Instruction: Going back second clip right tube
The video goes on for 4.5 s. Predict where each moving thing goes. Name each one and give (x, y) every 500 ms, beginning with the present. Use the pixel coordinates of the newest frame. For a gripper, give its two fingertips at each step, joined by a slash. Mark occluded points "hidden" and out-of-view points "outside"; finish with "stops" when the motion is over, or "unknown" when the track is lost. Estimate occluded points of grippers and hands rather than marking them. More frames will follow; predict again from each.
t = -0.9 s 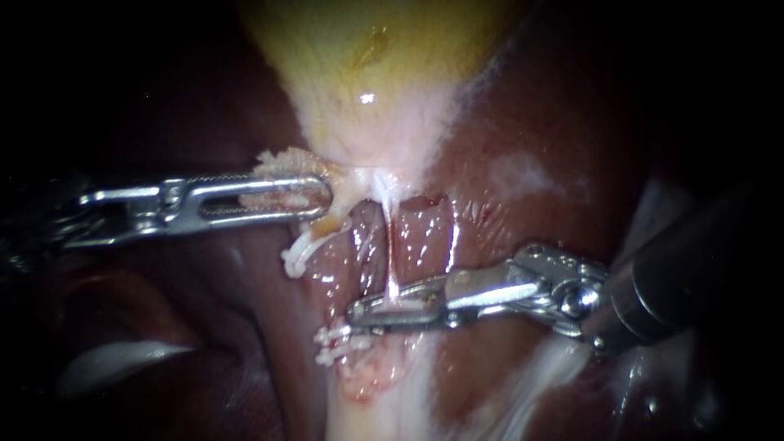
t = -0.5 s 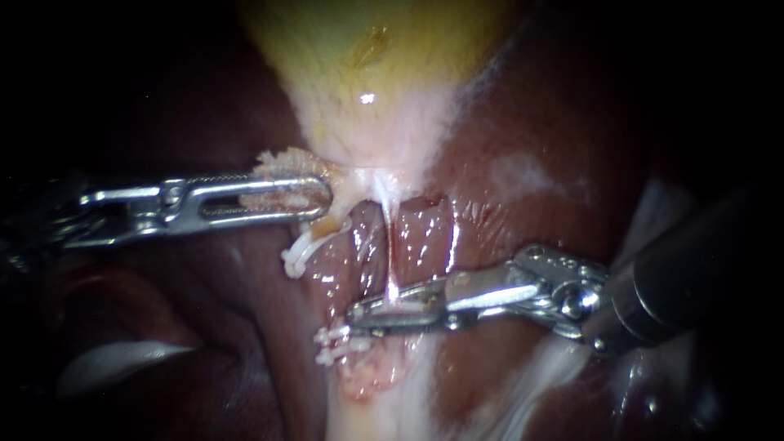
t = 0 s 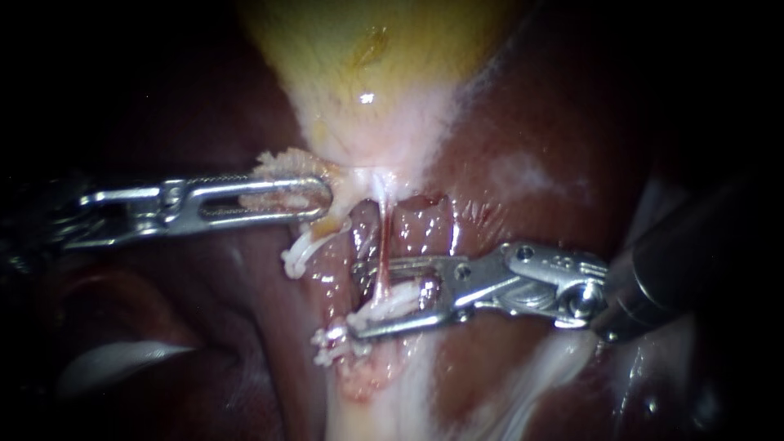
white surgical clip: (390, 301) (393, 312) (404, 303) (414, 292) (392, 297) (374, 299) (387, 296) (391, 295) stops
white surgical clip: (392, 311) (397, 319) (408, 310) (418, 300) (395, 307) (376, 315) (388, 310) (392, 309) stops
thin reddish tube: (383, 254) (388, 259) (398, 254) (405, 248) (389, 252) (384, 255) (392, 254) stops
white surgical clip: (307, 249) (307, 250) (308, 250) (309, 250) (310, 251) (311, 251) (310, 251) (310, 251) (316, 252) (330, 254)
pale tissue stump: (336, 203) (337, 205) (338, 205) (338, 205) (338, 206) (339, 206) (339, 206) (339, 206) (345, 207) (360, 210)
left gripper: (331, 197)/(325, 187) (332, 199)/(326, 189) (332, 200)/(326, 190) (332, 200)/(326, 190) (334, 201)/(328, 191) (335, 201)/(329, 191) (335, 201)/(329, 191) (334, 201)/(328, 191) (341, 202)/(335, 192) (359, 204)/(353, 194)
right gripper: (360, 269)/(353, 330) (366, 279)/(365, 346) (390, 266)/(383, 338) (409, 253)/(399, 325) (370, 260)/(363, 328) (334, 286)/(326, 351) (361, 270)/(360, 335) (419, 243)/(422, 313) (461, 226)/(466, 301) (471, 226)/(477, 302)

